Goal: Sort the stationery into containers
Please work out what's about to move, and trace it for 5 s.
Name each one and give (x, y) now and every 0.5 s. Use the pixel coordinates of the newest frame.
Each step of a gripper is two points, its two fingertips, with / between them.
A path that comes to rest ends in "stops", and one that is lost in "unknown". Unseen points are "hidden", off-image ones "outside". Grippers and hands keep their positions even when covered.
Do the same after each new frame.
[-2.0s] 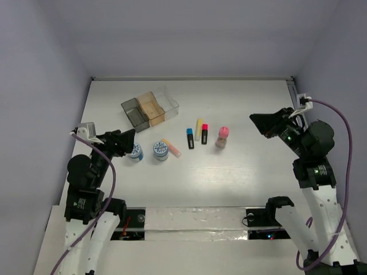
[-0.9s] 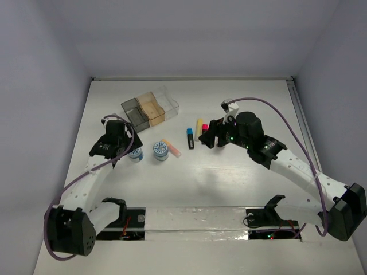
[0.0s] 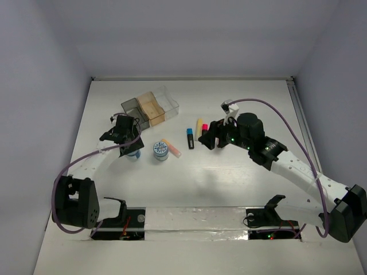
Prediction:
blue round jar: (133, 151) (144, 118) (157, 95) (162, 89) (161, 93) (161, 96) (161, 96) (161, 96) (161, 96) (161, 96) hidden
left gripper: (126, 143)/(141, 148) (137, 113)/(153, 117) (150, 91)/(166, 94) (155, 85)/(171, 88) (152, 87)/(171, 91) (145, 82)/(173, 88) (140, 88)/(172, 99) (141, 137)/(174, 150) (143, 141)/(173, 150) (150, 141)/(168, 146) (154, 122)/(171, 126)

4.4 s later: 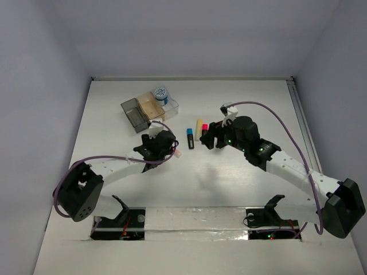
left gripper: (150, 143)/(168, 149) (153, 125)/(171, 128) (157, 106)/(174, 108) (159, 101)/(175, 102) (159, 102)/(177, 103) (149, 96)/(177, 100) (137, 112)/(156, 117) (131, 129)/(134, 130) stops
right gripper: (200, 139)/(212, 124) (203, 137)/(215, 123) (206, 136)/(217, 122) (206, 136)/(217, 122) (205, 136)/(216, 123) (203, 138)/(213, 123) (201, 136)/(212, 121) (216, 138)/(225, 124) (218, 146)/(219, 124) (218, 139)/(219, 121) (217, 137)/(218, 121)

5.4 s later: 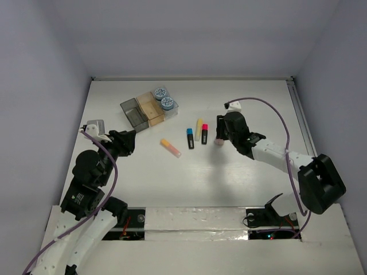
pink-capped clear tube: (221, 135) (182, 119) (154, 108) (152, 106) hidden hidden hidden (153, 112) stops
right gripper: (217, 137)/(218, 120) (178, 118)/(183, 106) (151, 106)/(156, 95) (148, 106)/(151, 95) (154, 115)/(151, 103) (152, 114)/(147, 102) (149, 112)/(146, 99) (152, 117)/(150, 101) (163, 121)/(160, 106) (174, 148)/(168, 129) (170, 152)/(165, 138)

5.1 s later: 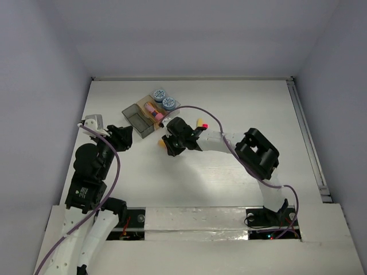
orange highlighter: (169, 148) (161, 139) (139, 118) (140, 123) stops
blue-capped black highlighter: hidden hidden (190, 139) (190, 139) (190, 139) (190, 139) (190, 139) (189, 138) (164, 121) (142, 116) (142, 121)
right gripper: (170, 153)/(164, 139) (163, 145)/(159, 132) (140, 124)/(140, 112) (139, 126)/(134, 110) (158, 130)/(152, 114) (192, 138)/(186, 119) (189, 141)/(183, 125) (189, 141)/(183, 126) (163, 125)/(162, 113) (141, 120)/(143, 108) (138, 122)/(139, 107)

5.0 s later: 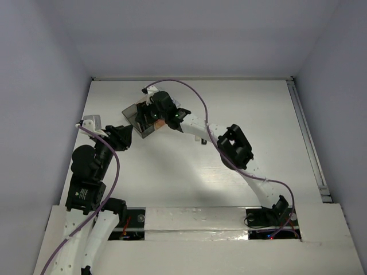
yellow highlighter: (198, 129) (198, 129) (198, 129) hidden hidden (166, 116) (144, 114) (144, 118) stops
right gripper: (138, 122)/(139, 107) (200, 128)/(199, 107) (196, 136)/(194, 117) (194, 136)/(191, 117) (188, 130)/(187, 116) (166, 121)/(168, 109) (141, 118)/(145, 105) (155, 122)/(158, 105) (197, 130)/(197, 111) (205, 134)/(204, 117) (200, 134)/(198, 119)

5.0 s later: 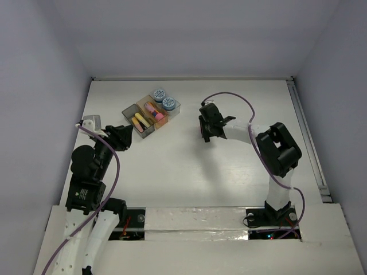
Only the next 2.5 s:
pink-capped black highlighter: (205, 132) (154, 113) (138, 114) (135, 121) stops
left gripper: (130, 125)/(133, 126) (131, 125)/(133, 126) (131, 125)/(134, 126) (129, 124)/(132, 126) (121, 125)/(134, 125) (120, 123)/(136, 124)
right gripper: (203, 135)/(201, 120) (153, 118)/(156, 105) (136, 117)/(140, 105) (152, 119)/(157, 110) (208, 133)/(206, 117) (237, 139)/(236, 119)

